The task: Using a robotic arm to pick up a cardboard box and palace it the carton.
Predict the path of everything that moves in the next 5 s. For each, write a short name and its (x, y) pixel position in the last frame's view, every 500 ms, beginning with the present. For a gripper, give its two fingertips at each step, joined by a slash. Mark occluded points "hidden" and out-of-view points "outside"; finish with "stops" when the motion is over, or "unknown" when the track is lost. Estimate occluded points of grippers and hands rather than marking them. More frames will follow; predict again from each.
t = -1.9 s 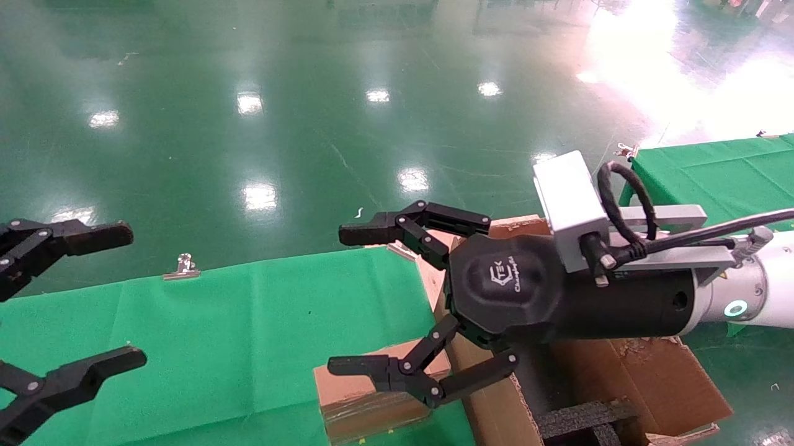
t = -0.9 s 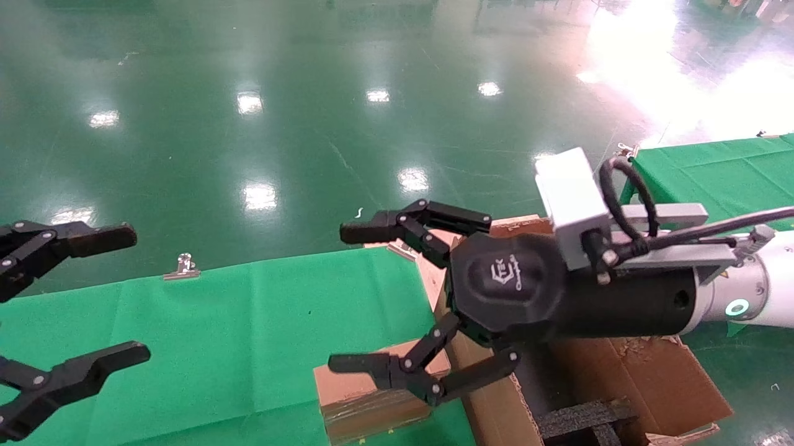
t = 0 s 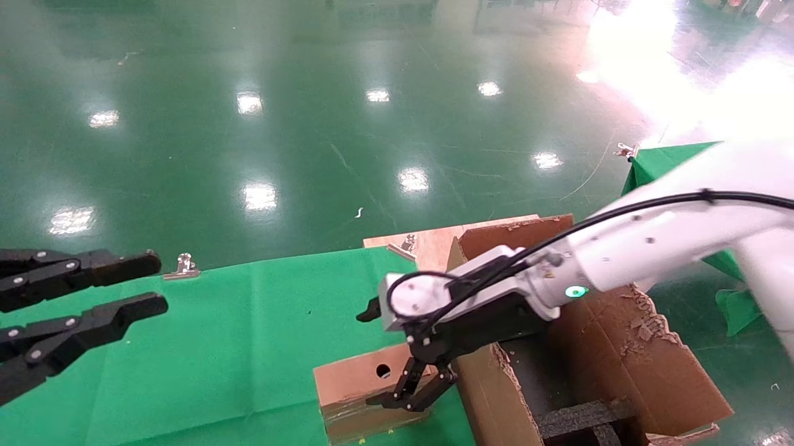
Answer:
small brown cardboard box: (378, 391) (378, 391) (378, 391) (378, 390) (374, 351) (381, 274) (433, 225) (525, 250) (617, 274) (620, 287) (624, 300)
robot's left gripper: (95, 312)/(88, 266) (97, 294)/(95, 281) (97, 293)/(95, 282) (96, 309)/(89, 268) (85, 338)/(72, 250) (74, 353)/(60, 243) stops
robot's right gripper: (373, 392)/(365, 326) (393, 394)/(375, 336) (397, 392)/(377, 338) (393, 388)/(377, 344) (382, 366)/(375, 343) (386, 266)/(383, 251) (444, 202)/(443, 188) (568, 200)/(569, 188) (629, 254)/(632, 243) (632, 267)/(636, 258) (637, 278)/(644, 274)

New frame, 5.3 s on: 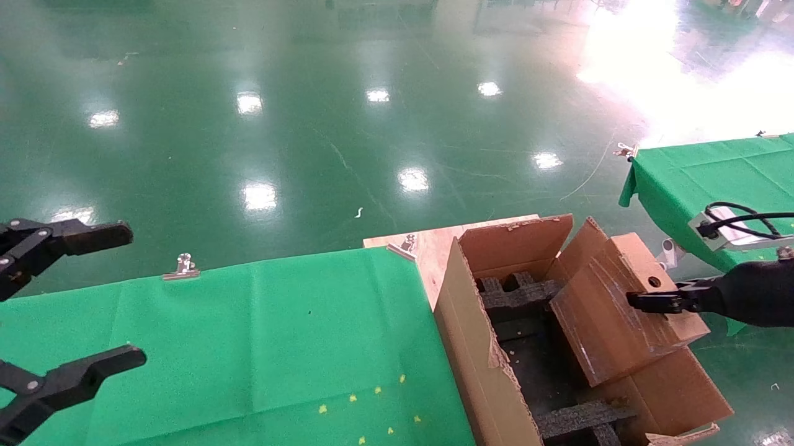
small brown cardboard box: (627, 308) (629, 314) (636, 326) (618, 331) (600, 336) (591, 342) (586, 346) (586, 349) (582, 357) (578, 365) (577, 368)
robot's right gripper: (634, 287)/(642, 284) (637, 295)/(645, 293) (642, 308)/(650, 306) (619, 313)/(627, 311) (597, 322)/(604, 320) (582, 333)/(589, 331) (577, 341)/(583, 339) (575, 339)/(585, 336) (572, 327)/(594, 319) (557, 276)/(590, 263) (493, 237)/(524, 214)

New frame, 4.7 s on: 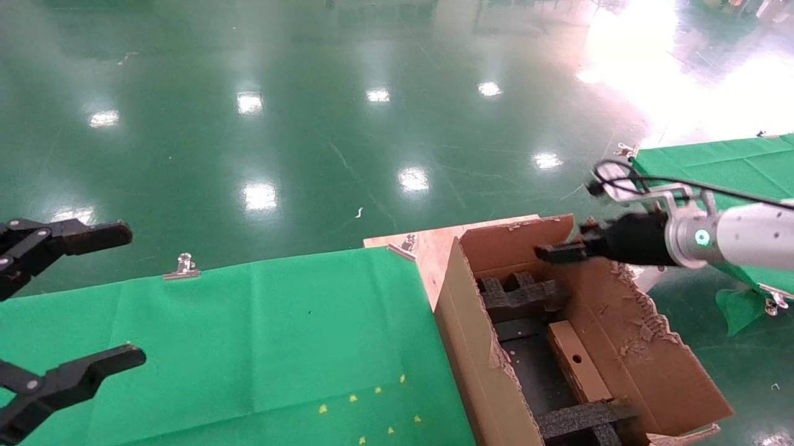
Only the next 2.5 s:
robot's right gripper: (535, 252)/(568, 236) (479, 237)/(509, 211) (461, 243)/(490, 216) (414, 261)/(438, 224) (375, 283)/(394, 230) (350, 313)/(361, 235)

